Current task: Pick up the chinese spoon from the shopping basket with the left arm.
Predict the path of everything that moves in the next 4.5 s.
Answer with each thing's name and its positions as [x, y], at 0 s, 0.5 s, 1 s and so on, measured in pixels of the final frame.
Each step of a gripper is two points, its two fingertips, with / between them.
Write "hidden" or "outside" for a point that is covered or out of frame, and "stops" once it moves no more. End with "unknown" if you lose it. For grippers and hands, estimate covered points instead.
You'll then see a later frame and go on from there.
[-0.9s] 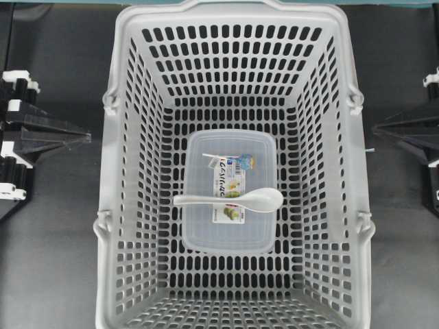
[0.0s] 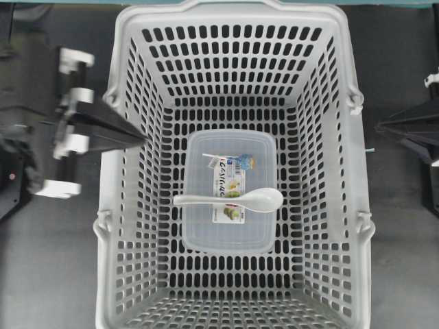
white chinese spoon: [235, 200] [235, 200] [235, 200] [235, 200] [234, 197] [233, 185] [235, 174] stops
robot's left gripper: [151, 138]/[150, 144] [209, 160]/[209, 168] [234, 167]/[229, 218] [235, 180]/[230, 227] [229, 194]/[228, 207] [232, 178]/[231, 191] [234, 167]/[233, 181] stops
robot's right gripper: [385, 131]/[384, 121] [387, 151]/[383, 102] stops

